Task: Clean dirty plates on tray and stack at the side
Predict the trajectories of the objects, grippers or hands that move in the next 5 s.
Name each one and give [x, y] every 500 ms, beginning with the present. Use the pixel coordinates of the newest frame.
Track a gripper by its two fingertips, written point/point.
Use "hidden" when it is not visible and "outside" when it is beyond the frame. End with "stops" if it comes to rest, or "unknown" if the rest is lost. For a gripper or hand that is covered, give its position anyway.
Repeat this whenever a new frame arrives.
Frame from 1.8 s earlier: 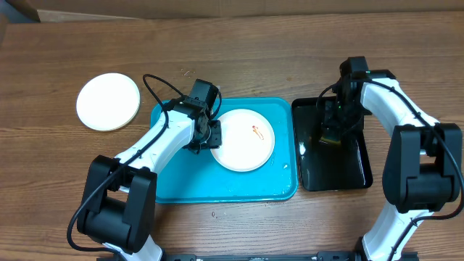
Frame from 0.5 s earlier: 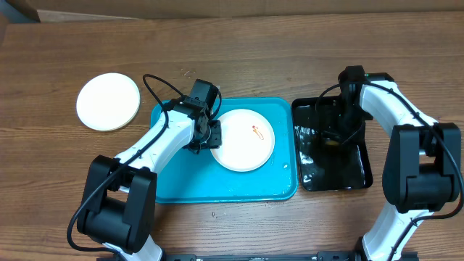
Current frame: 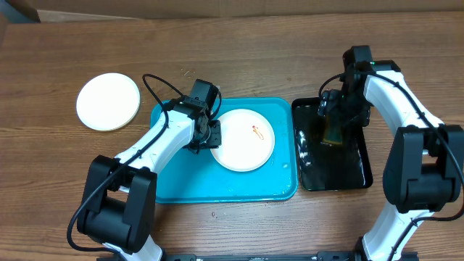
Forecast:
green and yellow sponge: [334, 130] [333, 130] [332, 132] [332, 132] [331, 132] [332, 134] [335, 133] [337, 133] [334, 129] [317, 126] [249, 119]
robot's right gripper: [328, 113]/[354, 120] [338, 118]/[342, 119] [331, 127]/[348, 132] [333, 124]/[343, 127] [334, 126]/[342, 128] [338, 128]/[338, 128] [342, 126]/[342, 126] [341, 125]/[341, 125] [341, 119]/[341, 119] [322, 115]/[322, 115] [265, 120]/[265, 120]

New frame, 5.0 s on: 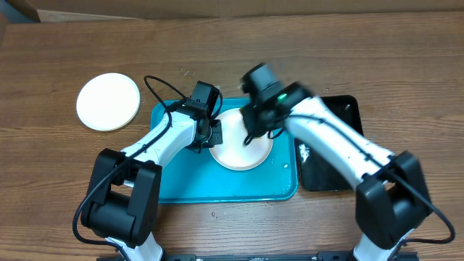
white plate with sauce stain: [241, 139] [241, 139] [241, 139] [241, 139] [241, 139] [241, 139] [241, 139] [241, 139] [241, 139] [226, 123] [256, 98]
green and yellow sponge: [249, 119] hidden hidden hidden hidden [269, 125] [316, 130] [325, 131] [325, 126] stops
robot's left gripper: [209, 140]/[209, 140] [209, 140]/[209, 140] [209, 140]/[209, 140] [209, 140]/[209, 140] [209, 140]/[209, 140] [209, 140]/[209, 140] [208, 141]/[209, 140] [206, 142]/[211, 141] [209, 141]/[210, 141] [192, 124]/[192, 124] [220, 88]/[221, 88]
robot's right gripper: [265, 120]/[265, 120] [271, 117]/[271, 117] [272, 124]/[272, 124] [270, 128]/[270, 128] [250, 141]/[250, 141] [296, 115]/[296, 115] [329, 123]/[329, 123] [325, 122]/[342, 122] [354, 103]/[377, 110] [400, 106]/[429, 126] [405, 103]/[434, 124]

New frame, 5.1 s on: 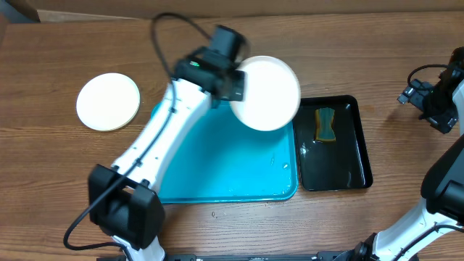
white plate with sauce stain: [265, 93] [328, 103] [341, 105] [323, 103] [240, 75] [176, 86] [111, 97] [107, 102] stops
robot's left gripper: [234, 87]/[235, 87] [298, 98]/[298, 98] [323, 85]/[323, 85] [306, 103]/[306, 103] [169, 68]/[169, 68] [80, 100]/[81, 100] [82, 114]/[89, 106] [102, 119]/[102, 119] [133, 144]/[133, 143] [138, 161]/[138, 161] [148, 167]/[148, 167]

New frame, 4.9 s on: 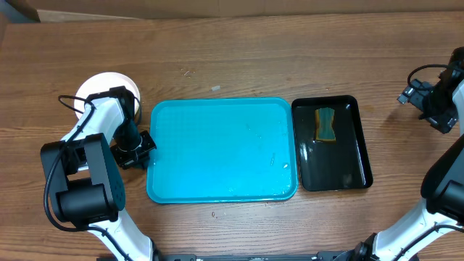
robot's left gripper: [146, 168]/[146, 168] [151, 167]/[151, 167] [112, 109]/[138, 94] [106, 106]/[139, 87] stops
robot's right gripper: [405, 103]/[434, 124] [405, 103]/[434, 124] [405, 103]/[434, 124] [405, 103]/[434, 124] [352, 71]/[388, 82] [316, 91]/[365, 80] [366, 129]/[425, 118] [340, 134]/[385, 127] [330, 143]/[368, 140] [334, 143]/[372, 141] [334, 143]/[372, 141]

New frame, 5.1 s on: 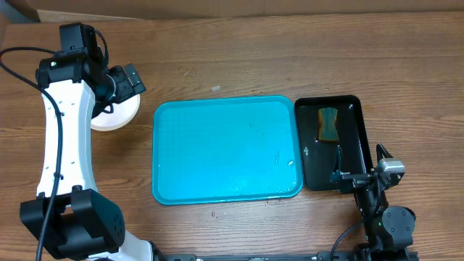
robot's left gripper: [107, 106]/[140, 87] [121, 97]/[157, 81] [98, 112]/[141, 95] [119, 146]/[155, 134] [105, 137]/[142, 134] [116, 149]/[147, 141] [122, 157]/[158, 150] stops

